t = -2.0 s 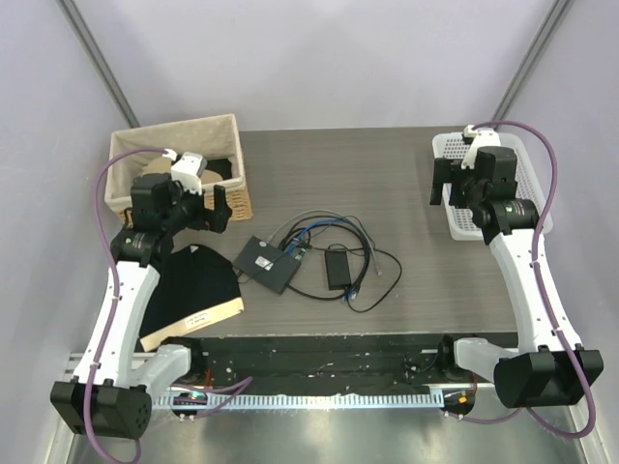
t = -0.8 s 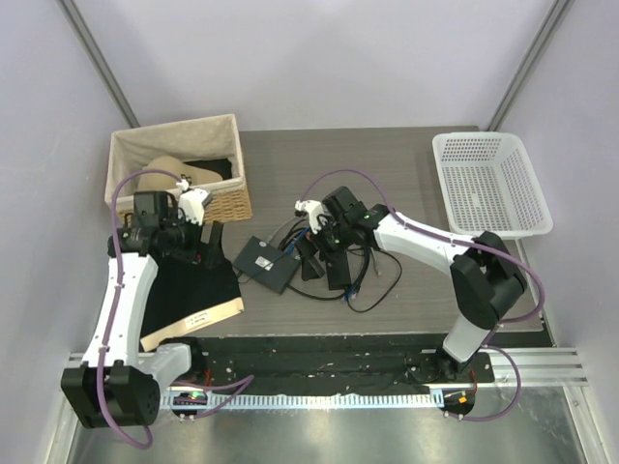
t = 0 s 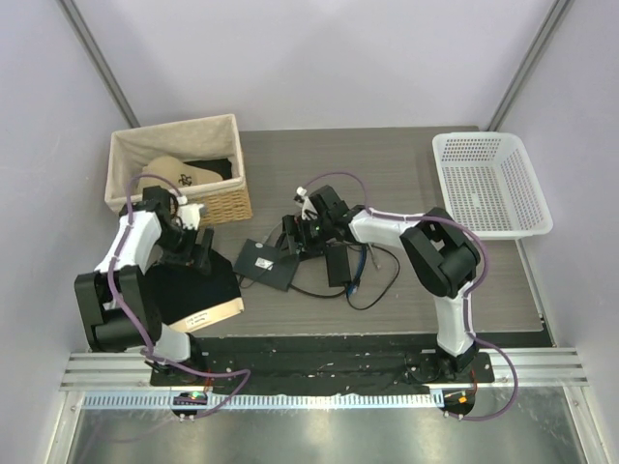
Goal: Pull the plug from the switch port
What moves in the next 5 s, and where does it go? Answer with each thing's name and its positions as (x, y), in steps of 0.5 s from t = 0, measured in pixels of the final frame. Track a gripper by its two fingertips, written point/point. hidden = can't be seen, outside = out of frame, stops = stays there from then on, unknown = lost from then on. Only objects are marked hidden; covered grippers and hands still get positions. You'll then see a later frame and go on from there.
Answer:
black network switch: (266, 265) (266, 265) (265, 264) (272, 261) (287, 255) (296, 249) (302, 253) (310, 263) (313, 264) (313, 261) (313, 247)
black cloth hat with beige band: (189, 296) (185, 295) (178, 290) (174, 288) stops
blue ethernet cable: (334, 248) (334, 246) (332, 246) (332, 236) (332, 213) (341, 217) (342, 213) (342, 213) (338, 213) (334, 210) (339, 200)
black ethernet cable: (328, 257) (327, 256) (325, 255) (325, 248) (328, 235) (335, 237) (336, 236) (335, 237) (334, 238) (332, 236) (336, 227)
robot's left gripper: (184, 270)/(210, 272) (174, 293)/(197, 300) (166, 276)/(190, 285) (194, 247)/(216, 262) (233, 244)/(256, 268) (245, 240)/(271, 258) (256, 249)/(280, 245) (278, 253)/(293, 247) (288, 258)/(297, 255) (292, 272)/(300, 272) (299, 262)/(302, 262)
robot's right gripper: (278, 258)/(300, 258) (285, 256)/(300, 257) (286, 263)/(292, 263) (299, 243)/(305, 243) (306, 231)/(311, 234) (315, 226)/(319, 232) (323, 231)/(326, 234) (326, 241)/(328, 243) (326, 236)/(328, 238) (324, 233)/(325, 236) (328, 222)/(334, 230)

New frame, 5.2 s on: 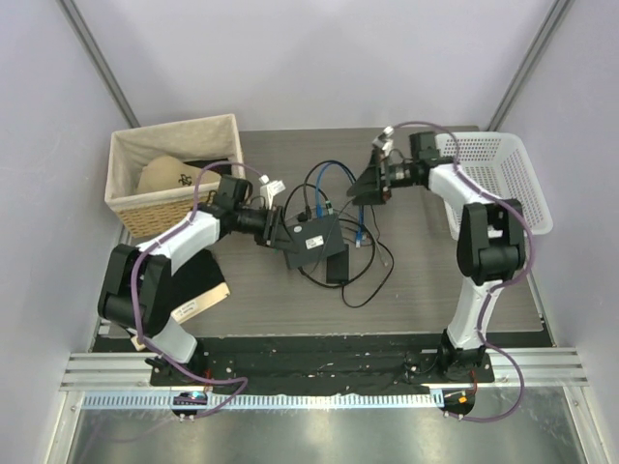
black network switch: (313, 241) (290, 217) (281, 204) (322, 222) (354, 239) (352, 240) (356, 252) (354, 256) (352, 259) (352, 263) (357, 266)
black power adapter: (338, 264) (324, 251) (314, 242) stops
blue ethernet cable: (340, 196) (319, 177) (316, 167) (366, 192) (407, 222) (410, 235) (418, 251) (418, 253) (418, 253) (419, 255) (421, 258)
black ethernet cable: (338, 222) (319, 206) (308, 201) (338, 210) (372, 219) (380, 231) (387, 250) (387, 253) (387, 254) (387, 260) (386, 269)
grey ethernet cable: (337, 226) (324, 214) (315, 205) (314, 205) (312, 204) (313, 205) (315, 208) stops
robot's left gripper: (294, 247)/(298, 248) (275, 229)/(282, 228) (269, 205)/(278, 209) (311, 228)/(318, 236) (336, 235)/(340, 243) (333, 238)/(334, 246) (341, 254)/(343, 284) (343, 271)/(342, 307) (294, 185)/(316, 210) (297, 231)/(320, 235) (312, 228)/(334, 233)
robot's right gripper: (348, 193)/(353, 203) (354, 218)/(375, 205) (368, 206)/(399, 197) (424, 198)/(457, 205) (424, 216)/(455, 224) (417, 213)/(446, 221) (417, 211)/(446, 216) (415, 211)/(444, 215) (376, 223)/(397, 218) (347, 281)/(355, 260) (377, 286)/(392, 262)

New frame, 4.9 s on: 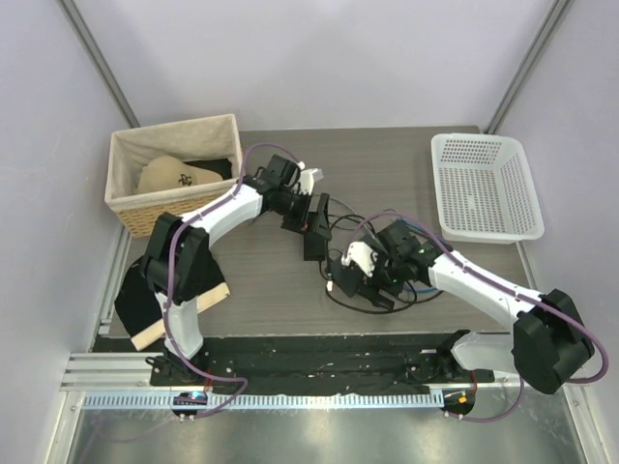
black power adapter: (314, 242) (314, 242) (314, 242) (309, 246) (301, 253) (301, 253) (301, 253) (299, 254) (292, 260) (286, 268) (287, 271)
black ethernet cable: (386, 270) (385, 268) (385, 268) (382, 265) (358, 254) (354, 252) stops
grey ethernet cable: (313, 212) (313, 212) (313, 212) (309, 213) (293, 218) (288, 220) (283, 224) stops
robot's left gripper: (309, 234)/(331, 237) (320, 218)/(335, 226) (345, 245)/(345, 245) (326, 261)/(326, 261) (327, 269)/(327, 269) (324, 259)/(326, 260) (307, 236)/(320, 240) (313, 241)/(327, 244) (308, 252)/(321, 255) (302, 260)/(316, 264) (313, 267)/(322, 266)
robot's right gripper: (375, 304)/(382, 277) (373, 258)/(396, 244) (388, 264)/(389, 264) (386, 269)/(386, 268) (374, 248)/(375, 248) (370, 233)/(378, 224) (361, 236)/(371, 229) (347, 248)/(353, 245) (347, 251)/(351, 250) stops

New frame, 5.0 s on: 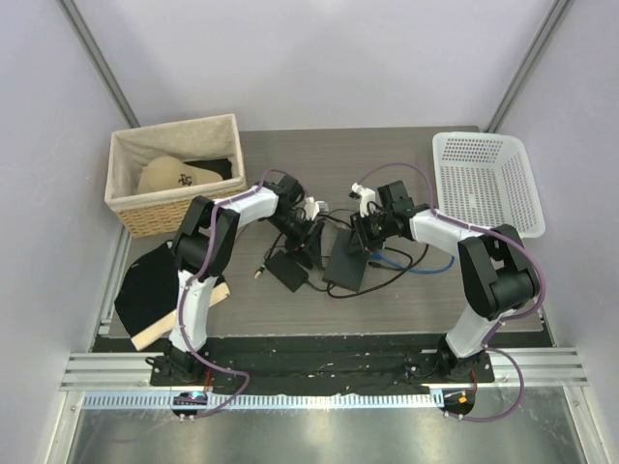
black network switch: (348, 260) (348, 260) (351, 260) (358, 258) (360, 256) (360, 255) (358, 256) stops
robot's left gripper: (312, 267)/(322, 266) (321, 271)/(325, 270) (327, 270)/(327, 270) (334, 266)/(334, 266) (335, 264)/(335, 264) (334, 266)/(334, 266) (333, 268)/(334, 268) (331, 270)/(331, 270) (328, 271)/(329, 271) (329, 264)/(329, 264) (330, 264)/(330, 264)
robot's right gripper: (347, 252)/(351, 250) (347, 252)/(351, 250) (349, 253)/(352, 251) (345, 274)/(347, 271) (345, 271)/(346, 268) (344, 268)/(345, 265) stops

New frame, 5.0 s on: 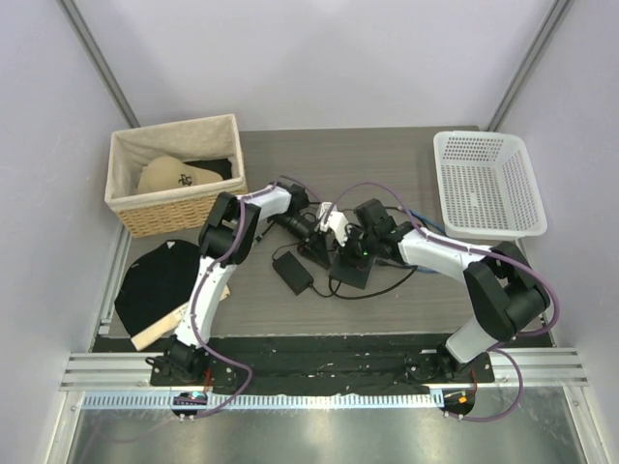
black network switch: (354, 257) (351, 257) (345, 250) (345, 246) (347, 239) (352, 240) (355, 241) (351, 236) (347, 233) (335, 229) (333, 230)
blue ethernet cable: (425, 244) (424, 242) (422, 239) (422, 240) (422, 240) (423, 243) (424, 243) (422, 238) (420, 232) (414, 219) (409, 213)
black ethernet cable: (346, 246) (344, 246) (339, 242) (339, 239) (339, 234) (340, 237) (339, 236) (338, 232) (337, 230) (333, 233) (332, 233)
grey ethernet cable: (282, 224) (282, 224) (281, 225) (279, 224) (279, 223) (279, 222) (279, 222) (279, 222) (277, 222) (271, 227) (270, 228)
robot's left gripper: (329, 265)/(329, 265) (326, 266)/(327, 266) (321, 261)/(321, 261) (319, 252)/(319, 252) (319, 237)/(319, 237) (335, 249)/(335, 249) (336, 248)/(337, 248) (327, 237)/(327, 237) (326, 234)/(326, 234) (313, 245)/(313, 245) (315, 245)/(315, 245)
robot's right gripper: (342, 264)/(342, 264) (342, 265)/(342, 264) (352, 246)/(352, 246) (347, 245)/(347, 245) (344, 240)/(345, 240) (349, 270)/(358, 249) (350, 263)/(355, 247) (342, 258)/(343, 253) (339, 256)/(340, 253) (332, 255)/(334, 251) (333, 256)/(335, 252)

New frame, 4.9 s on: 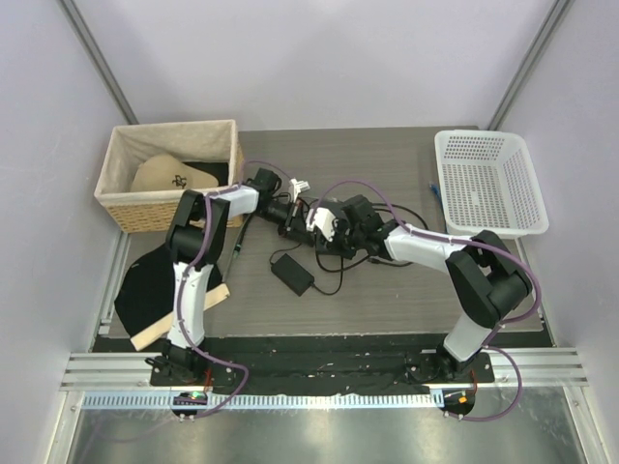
black network switch: (334, 229) (330, 231) (327, 232) (328, 233) (333, 232) (343, 234) (349, 236) (349, 236) (332, 240) stops
black cloth hat with beige band: (170, 290) (170, 293) (170, 296) (175, 303) stops
blue ethernet cable: (414, 218) (396, 201) (378, 186) (373, 185) (378, 187) (385, 189) (388, 189) (388, 189) (390, 208) (391, 213) (391, 213)
grey ethernet cable: (271, 227) (269, 231) (268, 235) (267, 242) (271, 246) stops
robot's left gripper: (315, 245)/(315, 245) (313, 253)/(313, 253) (310, 262)/(310, 262) (307, 269)/(307, 268) (306, 269)/(306, 269) (283, 250)/(284, 250) (281, 223)/(294, 227) (278, 215)/(291, 220) (282, 213)/(294, 218) (284, 222)/(298, 225) (282, 244)/(291, 245)
robot's right gripper: (333, 256)/(334, 252) (334, 258)/(335, 254) (333, 260)/(334, 257) (333, 260)/(334, 257) (342, 259)/(349, 245) (355, 222)/(371, 211) (368, 225)/(380, 217) (375, 239)/(379, 236) (341, 265)/(344, 259) (337, 212)/(349, 200) (345, 207)/(354, 203)

